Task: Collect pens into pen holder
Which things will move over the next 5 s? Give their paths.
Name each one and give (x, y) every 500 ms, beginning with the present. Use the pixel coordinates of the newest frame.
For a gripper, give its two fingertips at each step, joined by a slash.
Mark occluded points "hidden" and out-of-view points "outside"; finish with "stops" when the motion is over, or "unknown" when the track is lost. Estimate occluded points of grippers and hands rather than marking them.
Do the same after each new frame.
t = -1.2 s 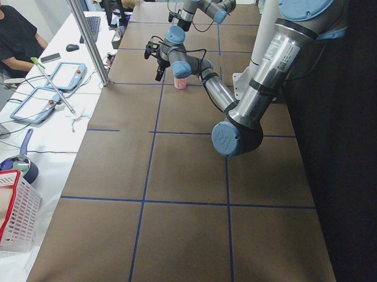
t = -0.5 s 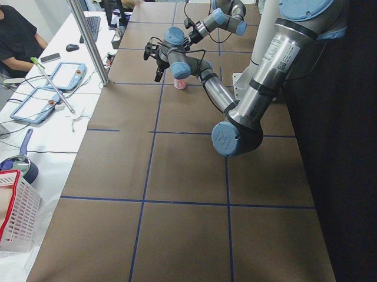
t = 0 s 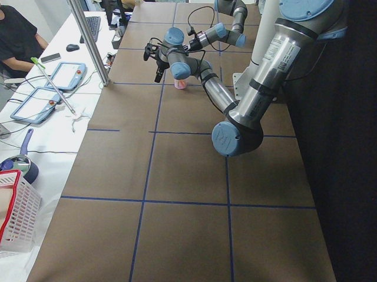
robot's left gripper: (156, 82)/(160, 69) (156, 82)/(160, 69) (156, 82)/(160, 69) (156, 82)/(160, 69) (156, 82)/(160, 69) (152, 87)/(156, 74) (143, 103)/(149, 90) (132, 124)/(142, 112) (124, 151)/(136, 137) (127, 169)/(139, 151) (147, 190)/(155, 169)
robot's right gripper: (173, 59)/(173, 57) (177, 64)/(177, 63) (181, 66)/(181, 64) (182, 65)/(182, 59) (179, 54)/(179, 49) (169, 49)/(169, 45) (160, 37)/(160, 31) (162, 22)/(161, 15) (167, 6)/(166, 1) outside outside

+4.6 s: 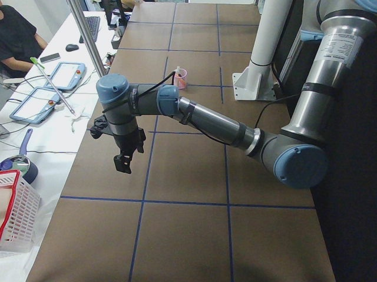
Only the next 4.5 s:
robot's left gripper: (130, 173)/(142, 154) (152, 196)/(160, 174) (162, 197)/(168, 175) (175, 202)/(180, 179) (177, 201)/(181, 179) (176, 203)/(181, 181) (175, 205)/(181, 183) (174, 204)/(180, 182) (175, 203)/(181, 182) (173, 206)/(179, 184)
robot's right gripper: outside outside outside outside (191, 1)/outside (192, 2)/outside stops

